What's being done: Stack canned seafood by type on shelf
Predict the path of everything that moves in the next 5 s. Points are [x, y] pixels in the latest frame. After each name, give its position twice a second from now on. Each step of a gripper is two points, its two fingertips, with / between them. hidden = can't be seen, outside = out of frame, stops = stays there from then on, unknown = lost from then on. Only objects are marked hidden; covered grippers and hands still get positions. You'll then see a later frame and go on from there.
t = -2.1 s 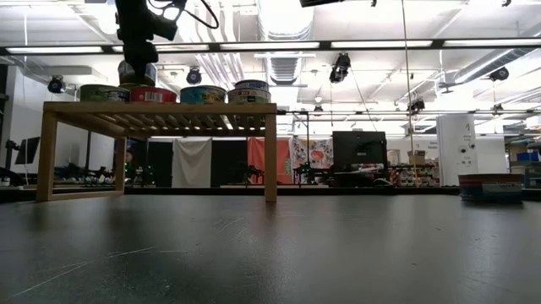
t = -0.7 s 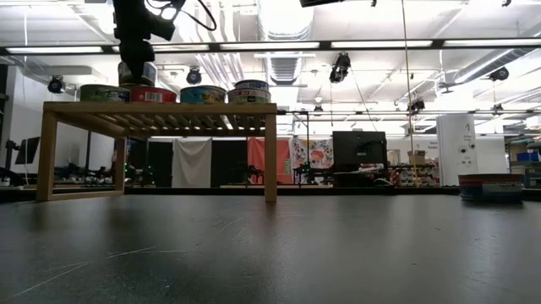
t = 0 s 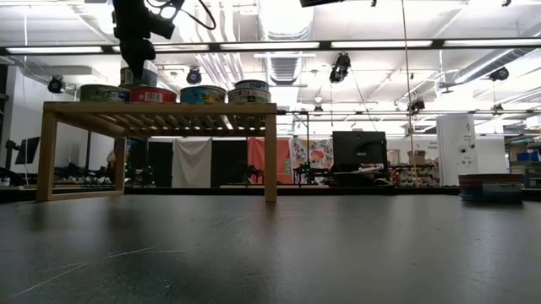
orange and blue seafood can: [491, 188] [491, 188] [491, 188] [491, 188] [491, 188] [491, 188] [491, 188] [486, 188] [482, 188] [465, 188] [446, 188]
right gripper: outside outside outside [366, 63]/[374, 76] [411, 125]/[415, 126] [451, 151]/[454, 151] [482, 152]/[486, 152] [488, 163]/[492, 163] [494, 174]/[498, 174] [474, 170]/[478, 170] [448, 162]/[452, 162]

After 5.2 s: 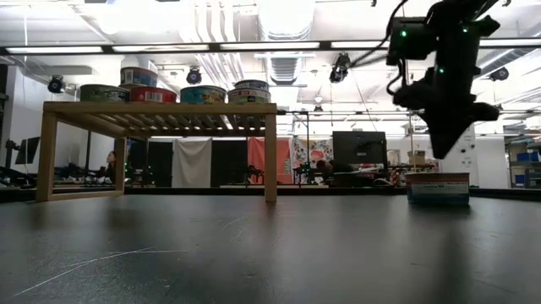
orange and blue seafood can: [438, 188] [423, 189] [394, 189] [385, 190] stops
left gripper: outside outside outside outside [371, 57]/[364, 61] [423, 101]/[416, 104] [403, 127]/[397, 129] [391, 140]/[385, 142] [379, 153]/[374, 155] [374, 164]/[369, 165] [369, 170]/[364, 171]
right gripper: [438, 159]/[441, 159] [434, 170]/[438, 170] [411, 156]/[414, 156] [410, 140]/[413, 140] [434, 151]/[437, 152] [442, 162]/[445, 163] [440, 164]/[444, 165] [435, 163]/[439, 164] [430, 162]/[433, 163] [422, 161]/[425, 162] [408, 159]/[411, 162]

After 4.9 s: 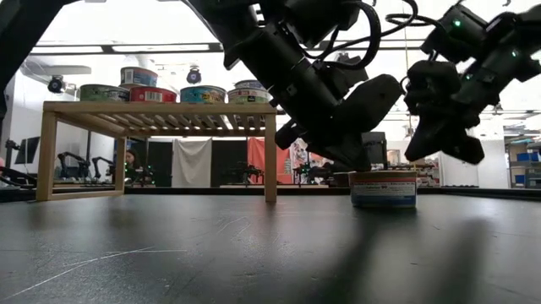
orange and blue seafood can: [383, 190] [385, 190] [384, 190] [382, 188] [381, 187] [380, 186] [379, 184] [372, 180] [366, 176] [357, 175] [353, 175]
left gripper: [369, 170]/[363, 171] [372, 170]/[367, 171] [373, 170]/[368, 171] [369, 171]/[364, 172] [369, 171]/[363, 172] [369, 171]/[363, 172] [369, 171]/[363, 173] [365, 182]/[359, 184] [361, 193]/[355, 194] stops
right gripper: [407, 159]/[411, 161] [409, 159]/[413, 165] [407, 152]/[418, 176] [400, 147]/[415, 179] [396, 150]/[412, 187] [391, 147]/[409, 187] [390, 145]/[407, 187] [385, 149]/[399, 189] [380, 152]/[392, 192] [389, 176]/[377, 171] [361, 173]/[350, 168]

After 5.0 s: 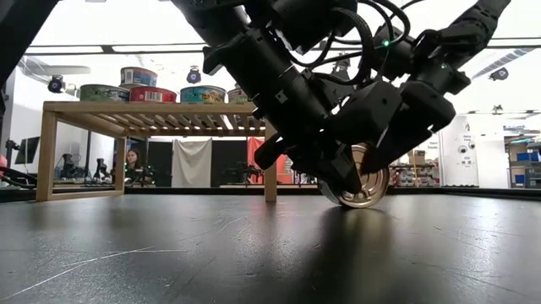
orange and blue seafood can: [353, 175] [358, 161] [348, 127] [316, 65] [295, 36] [284, 8] [300, 0] hidden hidden hidden hidden
left gripper: [359, 192]/[353, 193] [349, 157]/[343, 159] [343, 137]/[337, 139] outside outside outside outside outside outside outside outside
right gripper: [361, 173]/[350, 168] [367, 156]/[359, 159] [357, 118]/[351, 131] [320, 51]/[318, 76] [300, 19]/[299, 52] [289, 4]/[290, 17] [303, 0]/[305, 2] outside outside outside outside

